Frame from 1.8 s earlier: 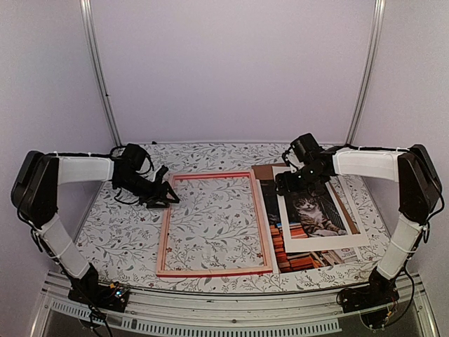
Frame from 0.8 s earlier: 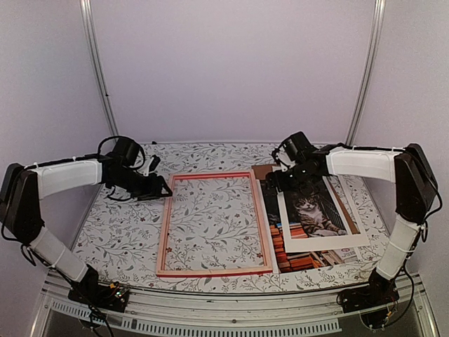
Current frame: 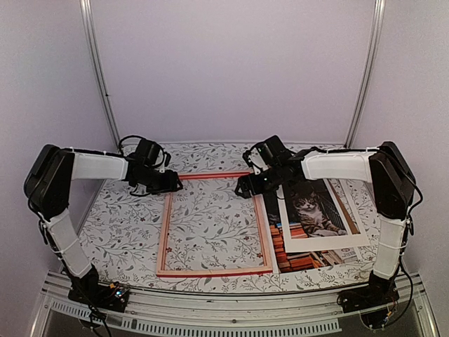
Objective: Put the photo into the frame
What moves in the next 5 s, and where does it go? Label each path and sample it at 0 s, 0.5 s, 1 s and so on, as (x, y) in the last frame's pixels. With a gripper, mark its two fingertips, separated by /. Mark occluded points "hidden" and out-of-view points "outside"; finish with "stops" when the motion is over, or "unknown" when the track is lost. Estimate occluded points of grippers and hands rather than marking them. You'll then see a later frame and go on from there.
robot's left gripper: (170, 189)/(182, 187) (172, 192)/(186, 191) (171, 183)/(185, 182) (175, 182)/(189, 182) (174, 184)/(189, 184) (174, 190)/(189, 191) (171, 226)/(187, 229) (168, 240)/(185, 243) (168, 244)/(185, 248) (166, 259)/(183, 264) (172, 250)/(190, 256)
robot's right gripper: (236, 193)/(256, 188) (237, 196)/(256, 191) (237, 196)/(257, 191) (239, 198)/(258, 193) (239, 198)/(259, 194) (242, 203)/(262, 198) (245, 204)/(266, 199) (248, 206)/(268, 202) (249, 207)/(270, 203) (250, 206)/(271, 202) (251, 209)/(272, 205)

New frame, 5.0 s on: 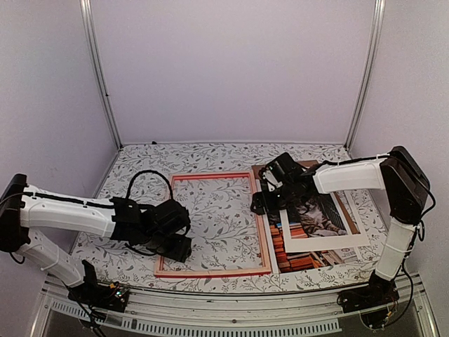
red wooden picture frame: (212, 221) (212, 221) (212, 221) (210, 220) (207, 219) (204, 218) (201, 217) stops
robot's left gripper: (173, 249)/(190, 254) (161, 213)/(185, 218) (145, 195)/(170, 194) (150, 206)/(168, 205) (154, 208)/(167, 207) (155, 208)/(164, 207) (156, 201)/(164, 199) (147, 190)/(165, 186) (150, 180)/(170, 177) (155, 183)/(175, 181) (157, 184)/(177, 183)
robot's right gripper: (251, 209)/(272, 205) (249, 211)/(270, 207) (246, 207)/(265, 204) (251, 210)/(263, 208) (250, 213)/(260, 211) (246, 214)/(255, 213) (238, 208)/(248, 206) (263, 190)/(282, 190) (273, 175)/(291, 176) (300, 179)/(317, 180) (333, 178)/(350, 181)

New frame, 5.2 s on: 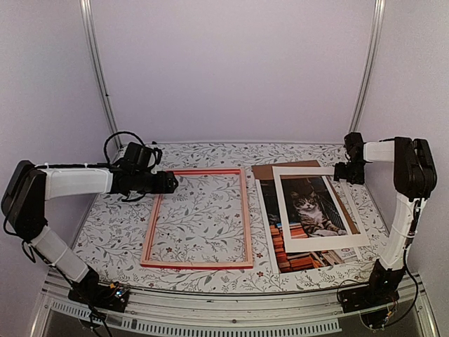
white mat border: (316, 206) (316, 206) (317, 206) (317, 206) (316, 207) (316, 208) (315, 208) (312, 214) (309, 218) stops
cat photo: (304, 220) (304, 220) (304, 220) (304, 220) (304, 220) (304, 220) (304, 220) (302, 226) (298, 230) stops
robot's left gripper: (158, 185)/(178, 184) (158, 187)/(178, 186) (159, 188)/(179, 187) (159, 188)/(179, 187) (160, 188)/(180, 188) (161, 189)/(181, 189) (173, 188)/(195, 190) (219, 191)/(242, 196) (253, 201)/(273, 205) (259, 209)/(277, 211) (264, 209)/(281, 208)
robot's right gripper: (338, 179)/(355, 181) (340, 181)/(352, 183) (342, 181)/(349, 182) (344, 181)/(348, 182) (342, 178)/(352, 180) (342, 170)/(353, 173) (342, 177)/(350, 179) (331, 186)/(338, 189) (331, 194)/(343, 199) (332, 195)/(342, 200) (333, 198)/(341, 202)

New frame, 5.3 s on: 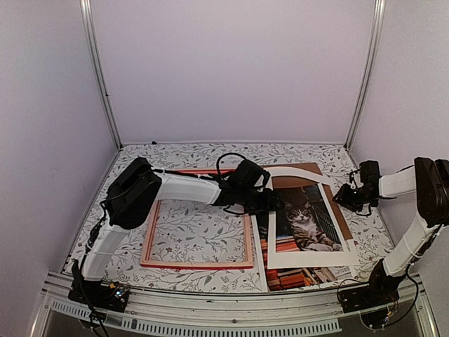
robot's left gripper: (268, 209)/(283, 206) (267, 203)/(282, 202) (266, 201)/(279, 203) (260, 196)/(277, 201) (260, 191)/(278, 197) (262, 181)/(279, 185) (266, 186)/(279, 188) (267, 190)/(278, 191) (268, 190)/(278, 191) (266, 190)/(279, 191) (261, 188)/(274, 192)
robot's right gripper: (333, 199)/(341, 203) (332, 199)/(340, 203) (332, 199)/(339, 203) (338, 200)/(345, 203) (343, 197)/(351, 201) (342, 191)/(354, 197) (340, 191)/(348, 195) (337, 191)/(343, 194) (335, 192)/(340, 195) (332, 191)/(338, 194) (325, 190)/(330, 193)

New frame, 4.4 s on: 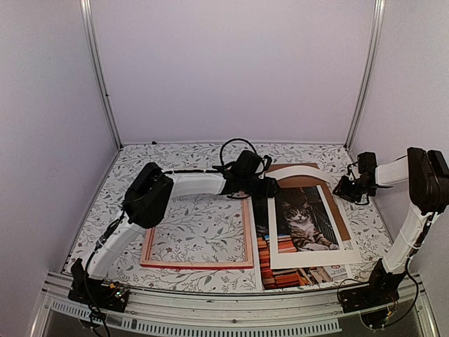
robot's left gripper: (267, 190)/(279, 191) (262, 189)/(275, 192) (257, 188)/(272, 192) (254, 190)/(273, 197) (254, 191)/(273, 197) (253, 191)/(272, 198) (253, 191)/(272, 198) (253, 193)/(272, 200) (255, 196)/(274, 202) (262, 204)/(277, 208) (254, 210)/(268, 213)
robot's right gripper: (333, 191)/(339, 195) (325, 190)/(330, 193) (330, 183)/(339, 188) (337, 192)/(352, 197) (333, 192)/(347, 195) (337, 192)/(344, 193) (340, 191)/(345, 192) (344, 190)/(348, 192) (343, 187)/(354, 191) (343, 194)/(353, 198) (332, 198)/(338, 201)

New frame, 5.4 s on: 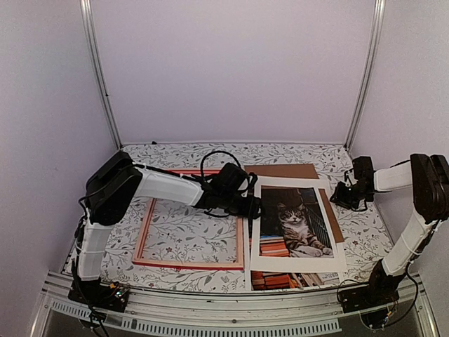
white mat border: (295, 223) (299, 223) (309, 223) (309, 223) (310, 223) (311, 222) (311, 220) (311, 219) (311, 219) (309, 220) (304, 223)
robot's left gripper: (249, 210)/(263, 212) (257, 214)/(270, 216) (269, 219)/(281, 222) (262, 222)/(281, 222) (268, 229)/(287, 219) (271, 230)/(289, 216) (272, 230)/(287, 216) (272, 229)/(286, 216) (271, 228)/(285, 215) (268, 226)/(283, 213) (259, 221)/(278, 210)
robot's right gripper: (331, 199)/(336, 202) (342, 199)/(348, 201) (338, 199)/(350, 203) (338, 198)/(349, 203) (334, 198)/(345, 204) (332, 198)/(343, 203) (332, 198)/(340, 203) (332, 200)/(339, 203) (334, 201)/(338, 203) stops

